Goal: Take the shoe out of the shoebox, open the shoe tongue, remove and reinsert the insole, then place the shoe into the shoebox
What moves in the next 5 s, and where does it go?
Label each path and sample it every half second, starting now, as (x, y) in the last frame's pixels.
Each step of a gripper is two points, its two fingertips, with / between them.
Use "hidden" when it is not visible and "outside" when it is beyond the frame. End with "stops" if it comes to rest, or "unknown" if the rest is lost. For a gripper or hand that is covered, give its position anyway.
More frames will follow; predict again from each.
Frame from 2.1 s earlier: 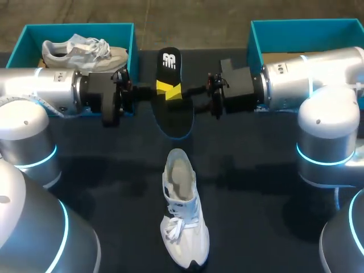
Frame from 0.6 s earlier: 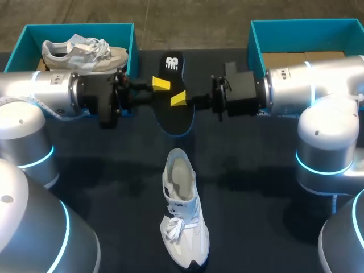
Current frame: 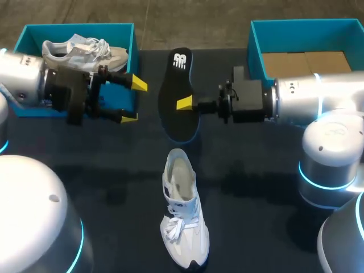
black insole: (179, 100) (181, 99) (183, 99) (184, 99) (187, 105) (184, 108) (175, 115) (172, 117) (169, 121) (166, 125) (168, 132)
robot's left gripper: (146, 89)/(137, 115) (140, 89)/(128, 119) (136, 96)/(121, 127) (137, 103)/(124, 135) (141, 118)/(131, 147) (145, 124)/(134, 152) (147, 139)/(134, 165) (149, 141)/(136, 166) (147, 149)/(135, 173) (149, 151)/(138, 174) (150, 151)/(138, 173)
robot's right gripper: (177, 107)/(177, 108) (177, 107)/(178, 108) (182, 113)/(182, 113) (182, 114)/(182, 115) (186, 123)/(186, 123) (185, 126)/(185, 126) (174, 137)/(174, 137) (170, 137)/(170, 137) (167, 140)/(167, 139) (164, 144)/(165, 144) (166, 151)/(166, 150)

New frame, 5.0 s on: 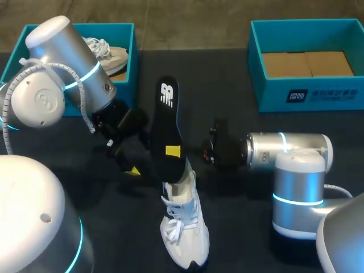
black insole: (168, 132) (169, 133) (171, 135) (172, 135) (172, 129) (175, 129) (177, 130) (180, 135) (179, 141) (179, 147) (179, 151)
robot's left gripper: (150, 151)/(138, 173) (150, 150)/(139, 173) (151, 157)/(141, 181) (151, 160)/(142, 184) stops
robot's right gripper: (166, 151)/(166, 150) (168, 153)/(168, 153) (169, 153)/(169, 153) (169, 153)/(169, 153) (170, 146)/(170, 146) (173, 147)/(173, 147) (175, 148)/(176, 148) (178, 153)/(178, 153) (177, 159)/(177, 158) (177, 165)/(177, 165) (177, 173)/(177, 173)

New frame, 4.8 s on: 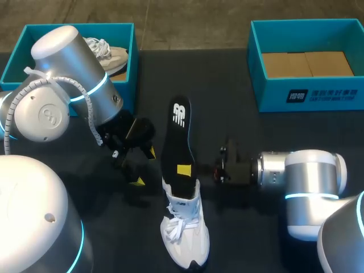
black insole: (179, 150) (179, 153) (179, 156) (176, 155) (176, 154) (177, 153) (177, 154) (181, 161) (182, 166) stops
robot's right gripper: (177, 170)/(177, 170) (178, 177)/(178, 176) (177, 179)/(177, 179) (175, 177)/(175, 175) (172, 171)/(173, 168) (170, 165)/(172, 162) (170, 162)/(171, 162) (175, 170)/(175, 170) (175, 179)/(175, 179) (170, 177)/(171, 173) (167, 169)/(168, 166)

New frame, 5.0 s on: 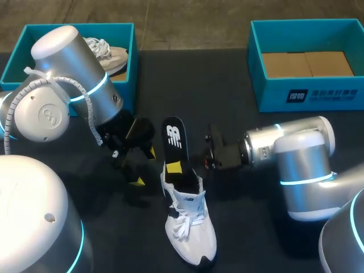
black insole: (181, 168) (183, 175) (184, 182) (184, 182) (184, 182) (185, 185) (185, 187) (185, 190) (185, 192) (186, 196) (186, 202)
robot's right gripper: (167, 169)/(168, 166) (170, 168)/(170, 168) (171, 181)/(171, 181) (167, 177)/(169, 173) (170, 165)/(170, 164) (172, 167)/(172, 167) (173, 174)/(173, 174) (171, 177)/(171, 176) (169, 170)/(171, 167) (173, 169)/(173, 169) (173, 178)/(173, 178)

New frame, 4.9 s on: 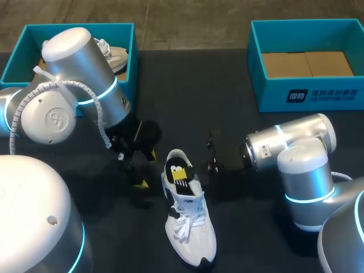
robot's left gripper: (152, 162)/(145, 186) (152, 162)/(145, 186) (152, 162)/(145, 186) (152, 162)/(145, 186) (152, 162)/(145, 186) (152, 162)/(145, 186) (152, 162)/(145, 186) (152, 162)/(145, 186) (147, 157)/(141, 181) (119, 152)/(119, 173) (104, 143)/(111, 164)
robot's right gripper: (173, 178)/(173, 178) (170, 171)/(172, 169) (171, 171)/(172, 171) (170, 174)/(172, 174) (166, 170)/(171, 165) (171, 166)/(177, 161) (184, 160)/(191, 157) (189, 159)/(197, 156) (186, 163)/(196, 160) (175, 161)/(185, 160) (175, 159)/(175, 159)

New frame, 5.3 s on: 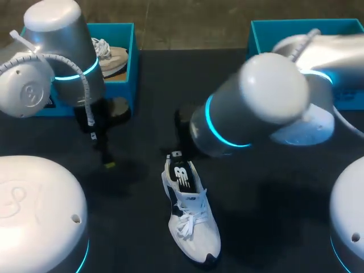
robot's left gripper: (106, 142)/(111, 165) (96, 128)/(85, 151) (92, 125)/(72, 147) stops
robot's right gripper: (175, 160)/(175, 160) (171, 160)/(171, 160) (177, 164)/(177, 164) (180, 167)/(180, 167) (181, 169)/(181, 169) (181, 173)/(181, 173) (189, 171)/(189, 171) (188, 172)/(188, 172) (190, 176)/(190, 176) (184, 177)/(184, 177) (179, 177)/(179, 177)

